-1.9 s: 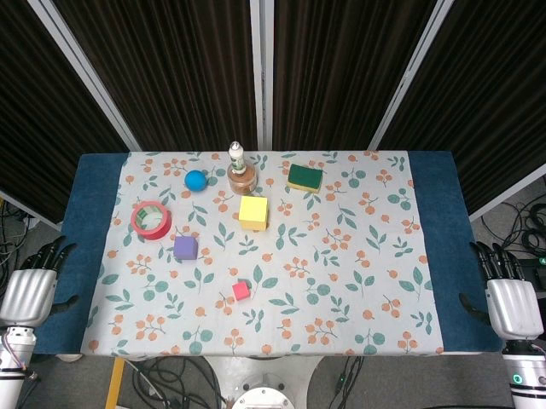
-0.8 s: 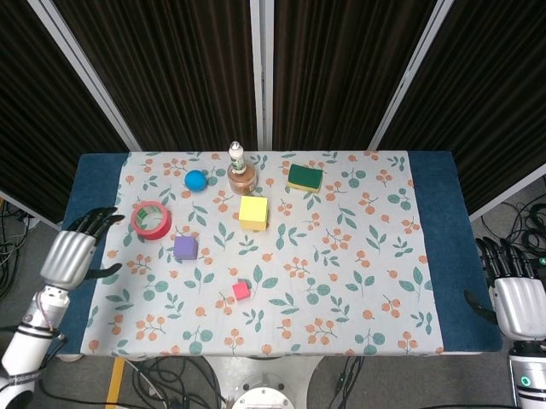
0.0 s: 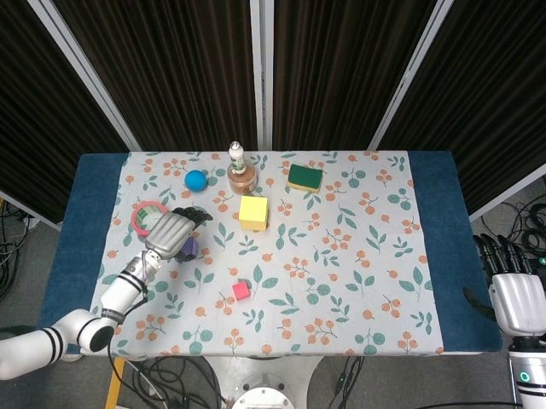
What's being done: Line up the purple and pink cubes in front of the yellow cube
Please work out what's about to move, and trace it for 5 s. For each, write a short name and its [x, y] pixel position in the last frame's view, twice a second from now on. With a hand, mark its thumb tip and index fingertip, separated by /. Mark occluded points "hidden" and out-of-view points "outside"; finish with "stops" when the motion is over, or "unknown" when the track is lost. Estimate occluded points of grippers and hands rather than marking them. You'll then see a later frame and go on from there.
purple cube: [185, 248] [185, 248] [185, 248] [187, 245] [195, 239] hidden hidden hidden hidden hidden hidden
left robot hand: [194, 256]/[212, 219] [190, 264]/[205, 227] [189, 256]/[198, 231] [186, 255]/[195, 233] [194, 250]/[207, 229] [232, 253]/[250, 239] [254, 253]/[274, 244] [260, 252]/[281, 242] [266, 254]/[294, 236] [273, 259]/[312, 234] [269, 256]/[309, 233]
right robot hand: [464, 289]/[474, 236] [465, 290]/[474, 237] [465, 290]/[475, 237] [464, 291]/[473, 237] [465, 292]/[476, 238] [472, 294]/[484, 241] [476, 297]/[489, 243] [479, 297]/[492, 245] [481, 298]/[494, 246] [485, 298]/[498, 246] [485, 299]/[499, 247]

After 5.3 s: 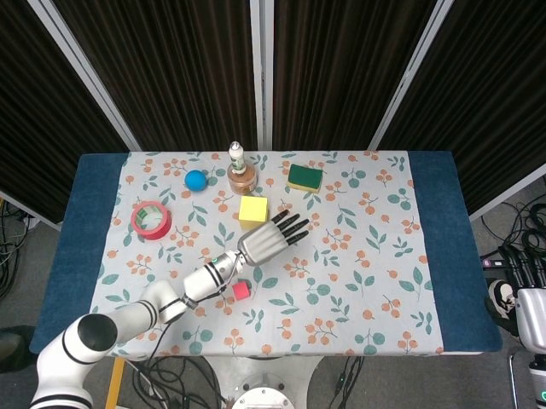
left robot hand: [267, 254]/[308, 233] [257, 250]/[297, 229] [254, 248]/[293, 228] [253, 245]/[291, 222] [251, 247]/[291, 224] [249, 260]/[283, 239] [258, 277]/[270, 261] [257, 283]/[271, 267] [254, 286]/[268, 272] [253, 278]/[263, 270] [257, 264]/[269, 258]

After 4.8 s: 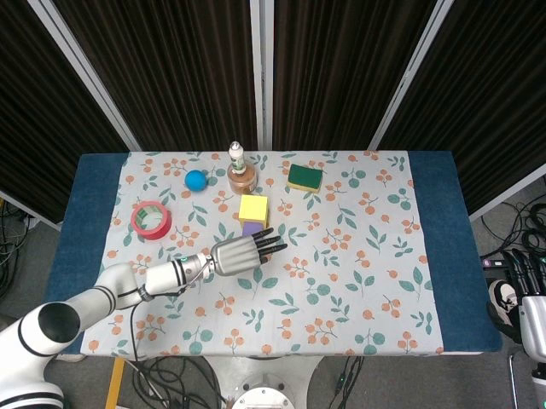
left robot hand: [256, 266]/[267, 260] [258, 262]/[271, 256] [258, 259]/[273, 253] [258, 258]/[272, 252] [254, 261]/[284, 245] [260, 267]/[303, 244] [257, 265]/[299, 243] [253, 261]/[293, 242] [251, 259]/[290, 241] [250, 258]/[290, 238] [240, 258]/[275, 229]
right robot hand: [488, 304]/[502, 251] [490, 304]/[505, 251] [492, 305]/[509, 252] [492, 305]/[509, 253] stops

